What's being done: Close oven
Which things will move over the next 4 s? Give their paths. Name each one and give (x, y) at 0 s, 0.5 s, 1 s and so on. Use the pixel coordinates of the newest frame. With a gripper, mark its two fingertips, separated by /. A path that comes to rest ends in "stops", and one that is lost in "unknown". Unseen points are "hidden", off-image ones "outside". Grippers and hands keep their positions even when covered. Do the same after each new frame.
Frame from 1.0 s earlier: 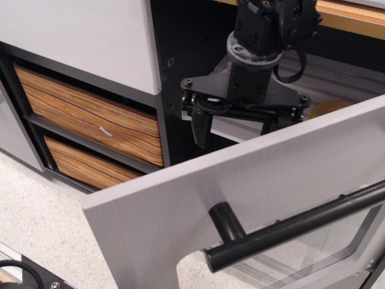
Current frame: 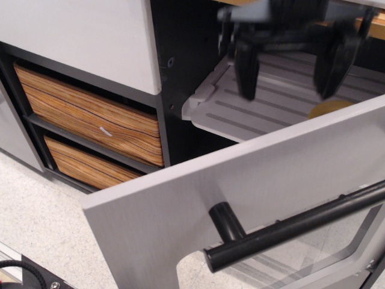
grey oven door with window and black handle: (263, 232) (263, 232) (263, 232) (261, 227) (251, 201) (261, 167) (271, 132) (276, 124) (277, 123)
black robot gripper: (248, 99)/(325, 98) (274, 109)/(369, 99) (298, 199)/(384, 177) (311, 259)/(384, 243) (301, 246)/(383, 237) (279, 224)/(356, 219) (256, 202)/(328, 200) (265, 213)/(325, 212) (269, 213)/(327, 212)

